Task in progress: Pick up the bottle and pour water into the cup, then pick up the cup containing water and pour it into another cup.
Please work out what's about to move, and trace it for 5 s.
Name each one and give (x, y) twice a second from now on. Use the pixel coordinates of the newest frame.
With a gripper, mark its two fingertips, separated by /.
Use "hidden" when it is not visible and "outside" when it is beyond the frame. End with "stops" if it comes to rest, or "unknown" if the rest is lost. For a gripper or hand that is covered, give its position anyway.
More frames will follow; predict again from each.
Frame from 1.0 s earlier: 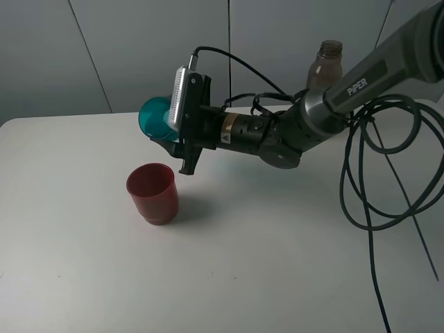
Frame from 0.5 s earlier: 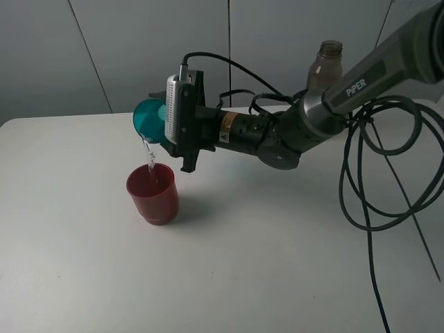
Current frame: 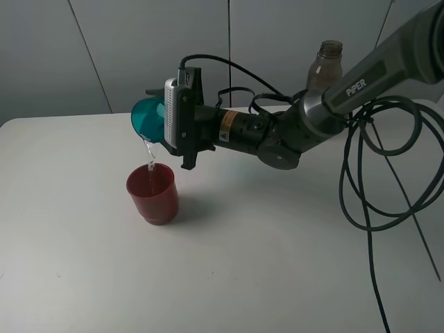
teal translucent cup: (153, 120) (153, 122) (151, 125) (151, 125) (150, 125) (147, 125) (149, 122) (154, 117) (192, 116) (213, 114) (212, 121)
black robot gripper: (157, 139)/(146, 92) (160, 140)/(146, 94) (163, 141)/(142, 97) (164, 140)/(140, 98) (165, 136)/(136, 100) (164, 132)/(128, 104) (156, 132)/(139, 103) (143, 136)/(161, 100) (175, 128)/(199, 109) (192, 121)/(219, 114) (192, 126)/(218, 119)

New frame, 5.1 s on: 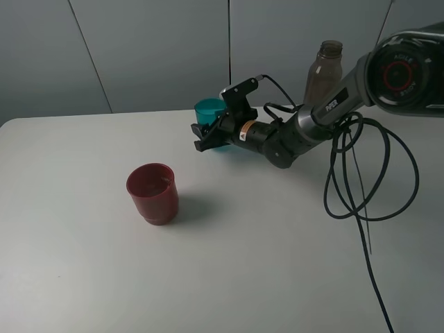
black robot gripper: (192, 127)/(219, 120) (192, 131)/(219, 123) (192, 140)/(227, 121) (218, 136)/(250, 118) (239, 127)/(270, 114) outside outside outside outside outside outside

